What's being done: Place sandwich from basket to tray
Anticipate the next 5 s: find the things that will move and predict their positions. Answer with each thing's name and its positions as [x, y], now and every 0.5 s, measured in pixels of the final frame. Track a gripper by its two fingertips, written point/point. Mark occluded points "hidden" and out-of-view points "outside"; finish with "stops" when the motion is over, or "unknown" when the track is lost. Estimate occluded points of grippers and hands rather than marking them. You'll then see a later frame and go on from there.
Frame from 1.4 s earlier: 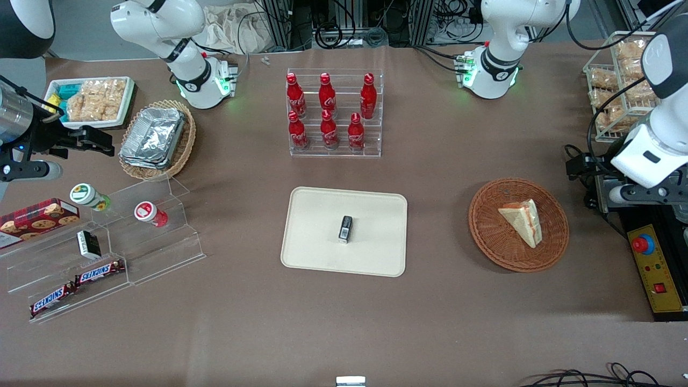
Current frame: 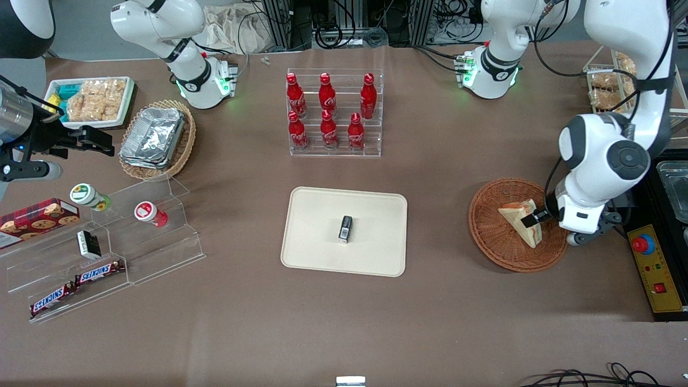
wrapped triangular sandwich: [522, 220] [522, 220] [527, 220] [537, 219] [547, 192] [482, 191] hidden hidden hidden hidden [386, 238]
right gripper: [523, 224]/[532, 210] [515, 224]/[527, 212] [517, 223]/[529, 211] [532, 217]/[541, 208] [544, 185]/[551, 174] [454, 188]/[460, 177] [385, 224]/[388, 214] [379, 231]/[391, 228] [415, 220]/[426, 217] [474, 199]/[480, 192] [534, 177]/[535, 166]

